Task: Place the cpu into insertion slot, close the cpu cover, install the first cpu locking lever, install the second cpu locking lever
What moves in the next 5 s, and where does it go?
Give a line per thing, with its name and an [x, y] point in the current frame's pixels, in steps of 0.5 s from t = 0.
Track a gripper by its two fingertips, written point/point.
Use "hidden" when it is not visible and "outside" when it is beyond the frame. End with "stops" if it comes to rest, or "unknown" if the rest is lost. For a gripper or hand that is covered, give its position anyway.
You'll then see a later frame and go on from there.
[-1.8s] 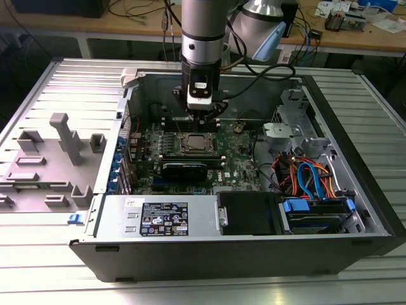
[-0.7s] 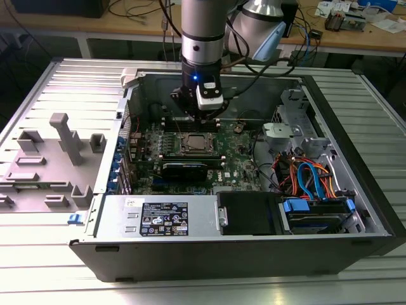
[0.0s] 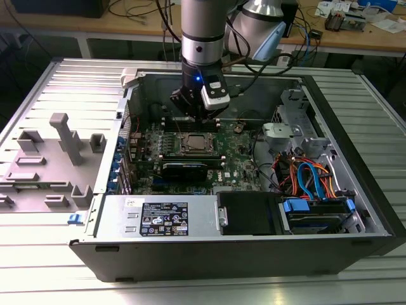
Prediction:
gripper: [199, 129]/[199, 129] [197, 129]/[197, 129] [196, 126]/[196, 126] [196, 126]/[196, 126] [196, 126]/[196, 126] [196, 126]/[196, 126] [196, 126]/[196, 126] [196, 126]/[196, 126] [193, 126]/[193, 126] stops

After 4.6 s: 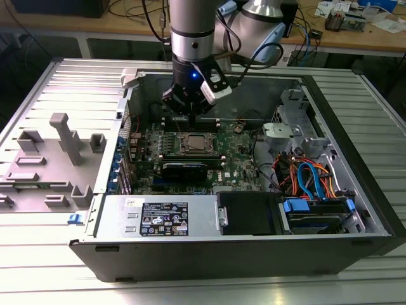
gripper: [192, 126]/[192, 126] [190, 126]/[190, 126] [190, 126]/[190, 126] [189, 126]/[189, 126] [189, 126]/[188, 126] [188, 126]/[188, 126] [187, 126]/[187, 126] [186, 126]/[185, 126] [183, 126]/[183, 126] stops

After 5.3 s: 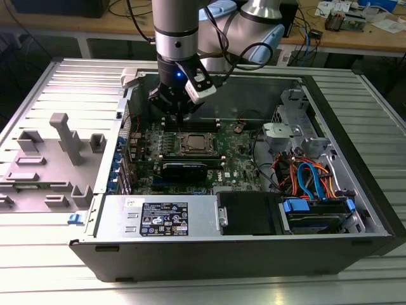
gripper: [180, 126]/[180, 126] [180, 126]/[180, 126] [179, 126]/[178, 126] [176, 126]/[176, 126] [172, 126]/[172, 126] [170, 125]/[170, 125] [169, 124]/[169, 124] [168, 123]/[168, 123] [168, 120]/[168, 120] [170, 119]/[169, 119] [173, 119]/[173, 119]

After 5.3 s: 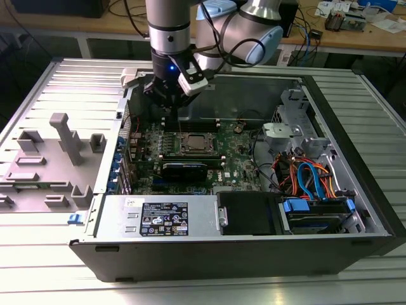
first metal cpu locking lever: [180, 125] [181, 125] [185, 125] [193, 126] stops
second metal cpu locking lever: [215, 145] [215, 145] [210, 146] [199, 148] stops
gripper: [175, 119]/[175, 119] [177, 119]/[177, 119] [180, 119]/[180, 119] [182, 120]/[182, 120] [182, 120]/[182, 120] [182, 120]/[182, 120] [182, 120]/[182, 120] [182, 120]/[182, 120] [182, 121]/[182, 121] [185, 122]/[185, 122] [189, 123]/[188, 123]

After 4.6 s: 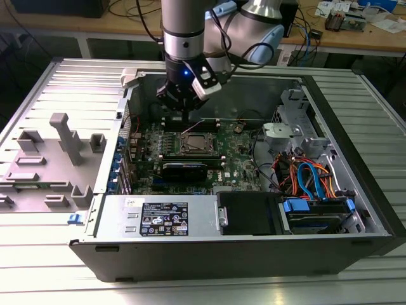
gripper: [186, 122]/[186, 122] [189, 123]/[189, 123] [193, 124]/[193, 124] [195, 125]/[195, 125] [197, 126]/[197, 126] [198, 127]/[198, 127] [200, 128]/[200, 128] [201, 129]/[201, 129] [203, 130]/[202, 130] stops

